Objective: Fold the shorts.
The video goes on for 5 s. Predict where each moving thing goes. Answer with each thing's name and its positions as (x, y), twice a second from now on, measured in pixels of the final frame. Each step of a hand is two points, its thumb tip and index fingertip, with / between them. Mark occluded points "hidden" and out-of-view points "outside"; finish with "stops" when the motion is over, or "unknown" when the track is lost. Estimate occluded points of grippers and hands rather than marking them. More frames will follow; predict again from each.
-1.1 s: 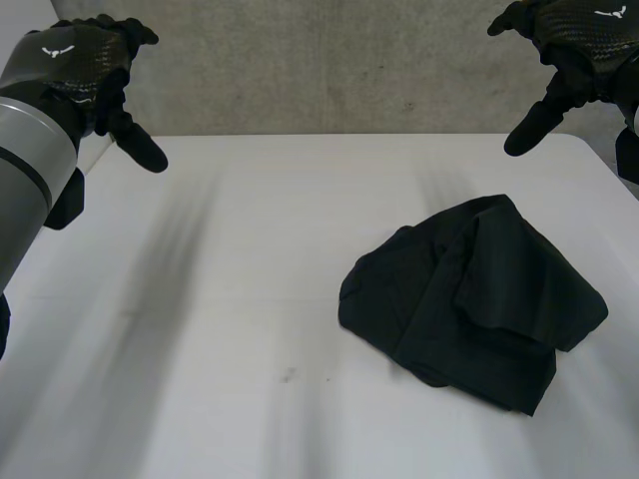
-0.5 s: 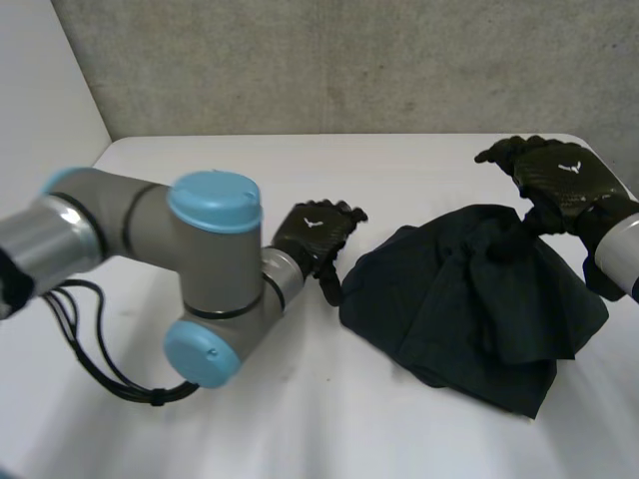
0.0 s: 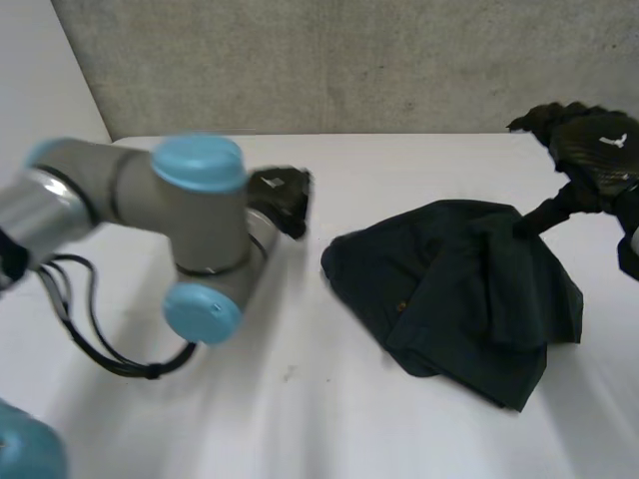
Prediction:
dark green shorts: (459, 296) (459, 297) (420, 284) (283, 231) (365, 232) (356, 221) (348, 209) (336, 190) (328, 277) (331, 284) (324, 197)
left gloved robot hand: (299, 234)/(308, 200) (272, 196)/(283, 99) (308, 233)/(323, 214) (227, 165)/(239, 142) (417, 272)/(449, 207) (347, 247)/(371, 202) (278, 221)/(293, 197) (213, 178)/(228, 132) (209, 259)/(226, 177) (210, 245)/(227, 193) (188, 145)/(200, 131)
right gloved robot hand: (518, 231)/(508, 127) (539, 213)/(529, 102) (547, 217)/(537, 105) (548, 219)/(538, 109) (535, 218)/(526, 117) (485, 178)/(473, 111) (434, 138)/(420, 104) (443, 79)/(429, 59) (425, 159)/(406, 140) (431, 167)/(410, 150) (462, 108)/(450, 94)

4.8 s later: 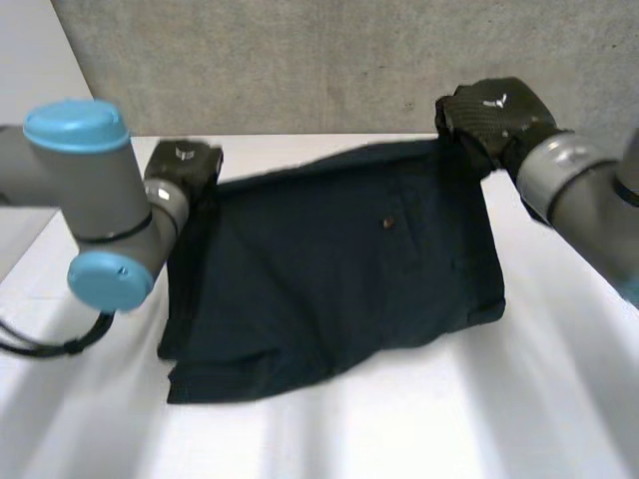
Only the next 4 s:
dark green shorts: (329, 264) (315, 97) (321, 162) (329, 297) (330, 322) (331, 314) (326, 307) (315, 323) (311, 325)
left gloved robot hand: (207, 203)/(218, 184) (159, 58)/(173, 52) (193, 174)/(207, 160) (241, 361)/(252, 326) (254, 323)/(282, 268) (270, 231)/(302, 185) (249, 222)/(261, 203) (198, 260)/(218, 207) (196, 413)/(225, 321)
right gloved robot hand: (454, 148)/(440, 132) (474, 49)/(465, 38) (449, 176)/(438, 160) (454, 337)/(441, 319) (473, 364)/(459, 345) (472, 357)/(458, 337) (470, 359)/(456, 341) (469, 358)/(455, 340) (467, 331)/(451, 307)

